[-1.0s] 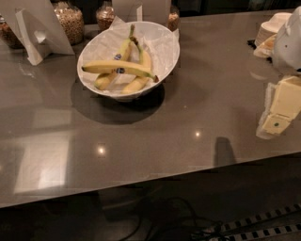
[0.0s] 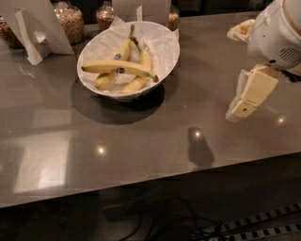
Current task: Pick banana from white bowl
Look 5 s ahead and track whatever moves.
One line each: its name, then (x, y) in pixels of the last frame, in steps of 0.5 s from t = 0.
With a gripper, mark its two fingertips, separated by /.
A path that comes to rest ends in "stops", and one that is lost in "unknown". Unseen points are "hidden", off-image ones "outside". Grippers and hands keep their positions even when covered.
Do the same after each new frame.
robot gripper: (231, 118)/(229, 35) (197, 99)/(198, 16) (167, 81)/(167, 1) (137, 75)/(139, 0) (141, 76)/(138, 1) (143, 74)/(137, 7) (144, 67)/(139, 22) (143, 70)/(138, 31) (140, 75)/(137, 40) (135, 80)/(133, 46) (132, 85)/(131, 50)

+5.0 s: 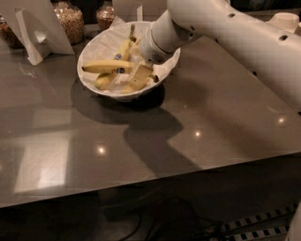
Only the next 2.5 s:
yellow banana with blue sticker: (119, 68) (119, 68) (120, 67) (119, 68) (115, 68) (112, 67)
robot gripper: (132, 85)/(131, 50) (129, 79)/(129, 55) (128, 77)/(129, 58) (127, 78)/(128, 60) (123, 77)/(124, 59) (120, 74)/(121, 57)

